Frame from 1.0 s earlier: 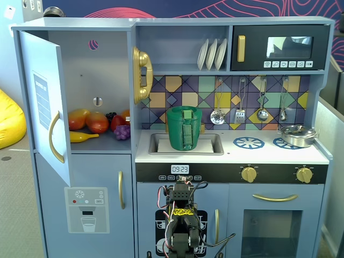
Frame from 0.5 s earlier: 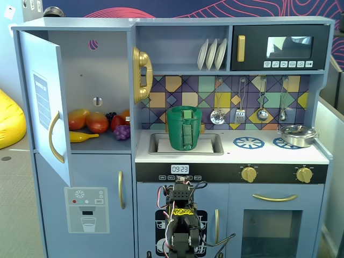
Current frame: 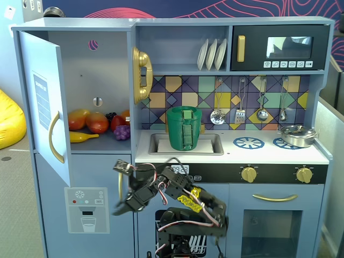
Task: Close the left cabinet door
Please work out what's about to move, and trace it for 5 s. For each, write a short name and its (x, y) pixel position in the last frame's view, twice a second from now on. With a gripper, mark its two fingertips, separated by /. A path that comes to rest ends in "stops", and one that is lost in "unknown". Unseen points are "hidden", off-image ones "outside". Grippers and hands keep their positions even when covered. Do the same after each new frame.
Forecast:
blue cabinet door with shopping list: (45, 102) (45, 102) (46, 102) (47, 102) (58, 100) (67, 97) (74, 94) (77, 91) stops
black robot gripper: (112, 214)/(116, 206) (54, 195)/(56, 186) (37, 192)/(38, 183) (19, 189)/(20, 180) (41, 174)/(43, 166) (63, 159)/(67, 151) (83, 145)/(89, 140) (94, 141)/(100, 136) (114, 150)/(120, 146) (151, 174)/(154, 168) (173, 195)/(174, 187)

